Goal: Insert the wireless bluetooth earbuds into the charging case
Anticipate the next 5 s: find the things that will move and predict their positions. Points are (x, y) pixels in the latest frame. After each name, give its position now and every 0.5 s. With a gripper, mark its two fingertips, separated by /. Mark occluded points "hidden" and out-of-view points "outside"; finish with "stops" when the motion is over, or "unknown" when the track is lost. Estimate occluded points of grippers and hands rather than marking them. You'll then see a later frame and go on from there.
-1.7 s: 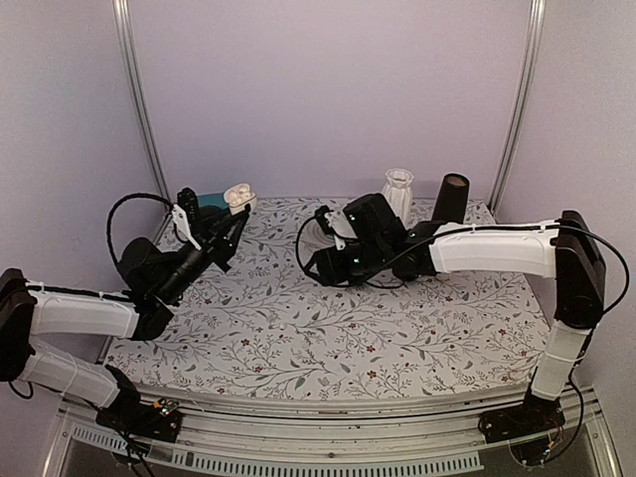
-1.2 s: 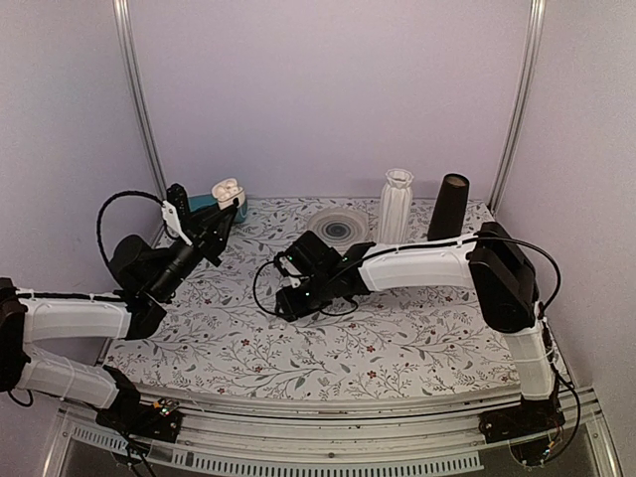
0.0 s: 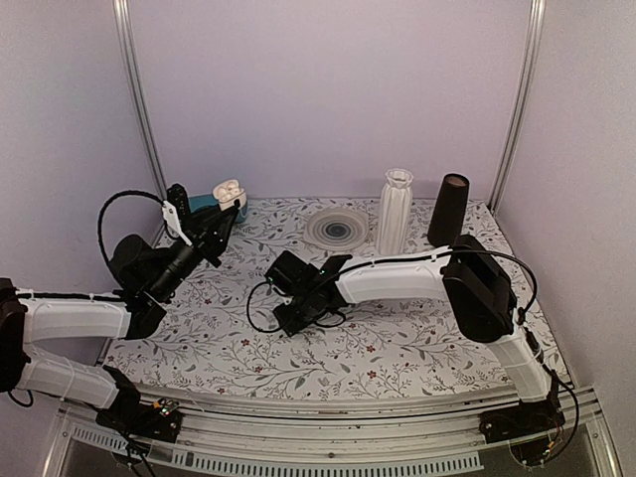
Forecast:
robot's right gripper: (282, 326)/(299, 316) (297, 318)/(314, 310) (288, 319)/(305, 315) (279, 319)/(297, 311) (281, 325)/(299, 315) (285, 324)/(297, 317) (286, 325)/(299, 318) (280, 323)/(292, 317) stops

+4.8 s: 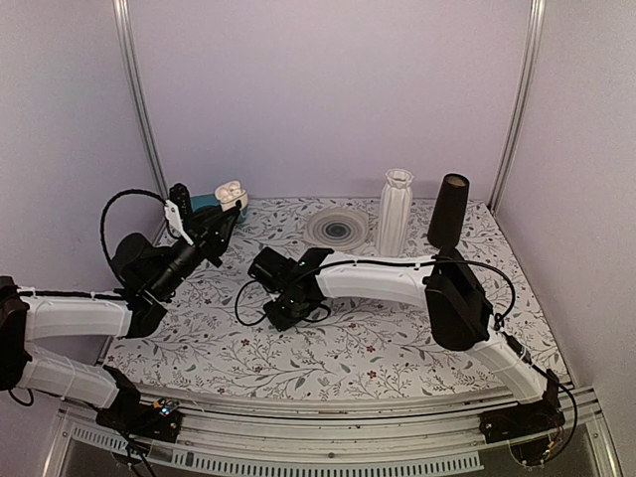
white earbud charging case: (232, 196) (234, 198) (248, 209) (261, 213) (281, 215) (298, 218) (305, 219) stops
robot's left gripper: (230, 206)/(236, 209) (232, 208)/(238, 211) (247, 221)/(252, 225) (258, 223)/(263, 227) (279, 226)/(283, 231) (297, 226)/(300, 232) (308, 228)/(311, 234) stops
robot's right gripper: (282, 322)/(288, 318) (292, 321)/(297, 319) (315, 311)/(320, 309) (315, 257)/(320, 256) (316, 219)/(320, 218) (303, 198)/(307, 197) stops

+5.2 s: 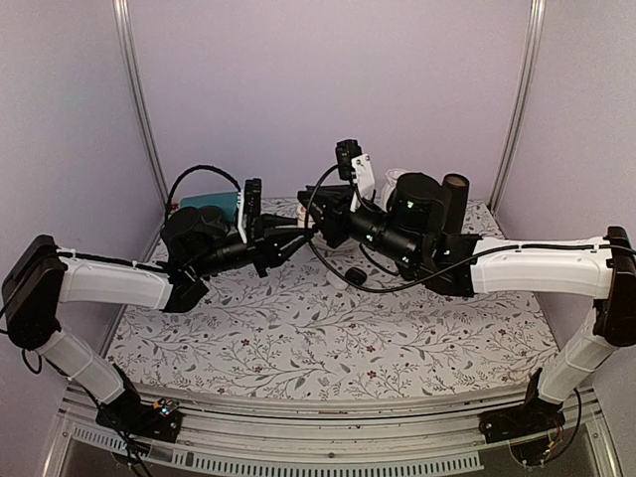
white earbud charging case: (307, 216) (307, 215) (306, 214) (303, 214) hidden (302, 214) (304, 216) (302, 215) (300, 215) (301, 213) (277, 216)
robot's left gripper: (310, 225)/(312, 232) (311, 223)/(313, 229) (311, 222)/(313, 228) (309, 216)/(311, 221) (309, 216)/(311, 222) (310, 218)/(312, 224) (312, 221)/(315, 227) (312, 221)/(315, 227) (312, 222)/(315, 228) (311, 221)/(313, 227) (280, 214)/(284, 218)
robot's right gripper: (298, 197)/(304, 194) (299, 195)/(304, 192) (299, 194)/(305, 191) (291, 202)/(297, 198) (292, 201)/(299, 198) (296, 198)/(302, 195) (299, 196)/(306, 193) (299, 195)/(306, 193) (297, 197)/(306, 194) (297, 199)/(306, 195) (314, 202)/(330, 197)

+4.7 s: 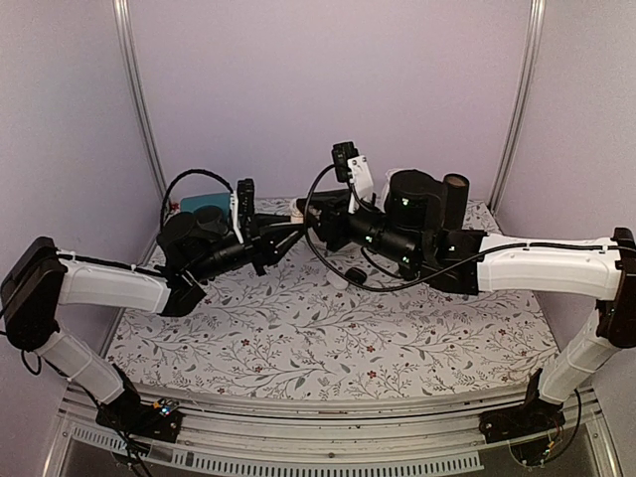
white earbud charging case: (301, 212) (256, 221) (203, 220) (198, 220) (196, 218) (196, 218) (205, 221) (219, 218) (225, 216) stops
white earbud: hidden (257, 219) (204, 218) (199, 218) (197, 216) (197, 216) (206, 219) (220, 216) (226, 214) stops
white earbud: (272, 317) (272, 317) (272, 317) (272, 317) (272, 317) (272, 317) hidden (319, 329) (319, 329) hidden hidden
robot's left gripper: (301, 221)/(304, 226) (254, 230)/(259, 232) (204, 229)/(209, 228) (199, 229)/(204, 228) (197, 227)/(203, 226) (197, 227)/(202, 225) (202, 228)/(207, 227) (222, 227)/(228, 227) (227, 225)/(232, 225) stops
robot's right gripper: (300, 201)/(311, 197) (294, 229)/(313, 222) (253, 269)/(268, 262) (247, 286)/(262, 277) (244, 294)/(259, 283) (257, 297)/(265, 292) (290, 307)/(294, 305) (316, 316)/(324, 313) (313, 316)/(328, 312) (312, 325)/(327, 322) (306, 331)/(320, 330)

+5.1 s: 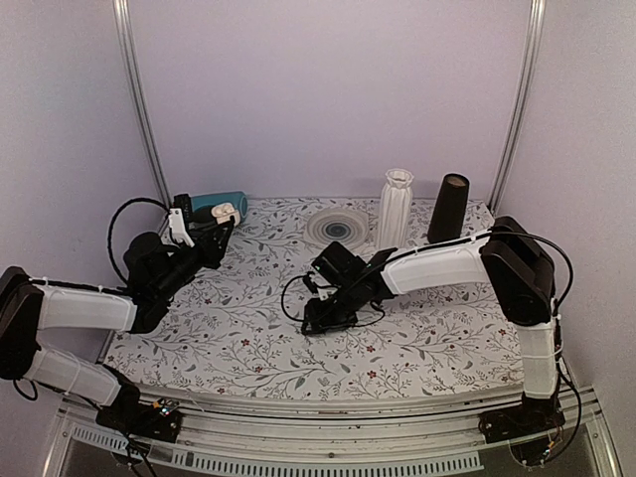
robot's right gripper: (304, 331)/(318, 329) (298, 313)/(312, 311) (311, 296)/(325, 292) (315, 303)/(325, 298) (316, 320)/(324, 315) stops

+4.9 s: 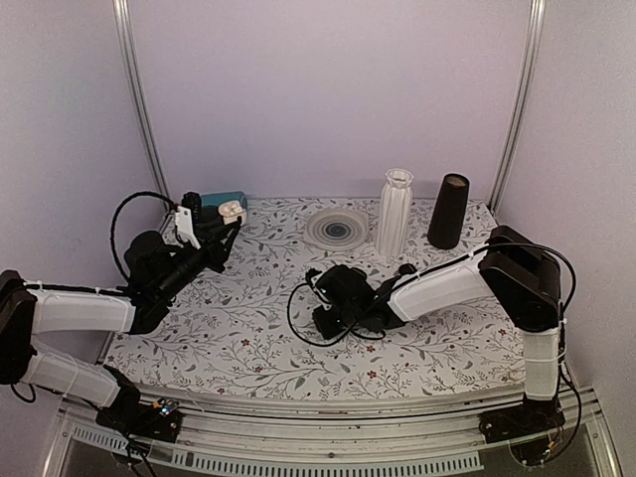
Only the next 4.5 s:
white earbud charging case: (233, 213) (235, 214) (260, 228) (297, 262) (313, 287) (319, 299) (324, 301) (329, 305) (332, 310) (335, 316)
white earbud: (234, 211) (235, 212) (261, 226) (298, 260) (314, 287) (320, 299) (324, 302) (328, 307) (331, 312) (333, 318)
white earbud: hidden hidden hidden hidden (339, 297) (335, 301) (332, 308) (332, 312) (335, 315) (337, 320)
robot's left gripper: (232, 223)/(238, 224) (233, 224)/(239, 226) (257, 238)/(262, 242) (292, 271)/(297, 278) (304, 291)/(308, 300) (311, 304)/(314, 313) (318, 306)/(321, 314) (322, 309)/(325, 318) (326, 313)/(329, 322) (330, 319)/(332, 328)
robot's right gripper: (316, 321)/(324, 317) (319, 321)/(325, 318) (326, 324)/(329, 322) (340, 316)/(343, 315) (345, 297)/(347, 297) (341, 299)/(342, 300) (338, 308)/(340, 308) (337, 311)/(339, 312) (339, 314)/(341, 315) (341, 320)/(344, 321)

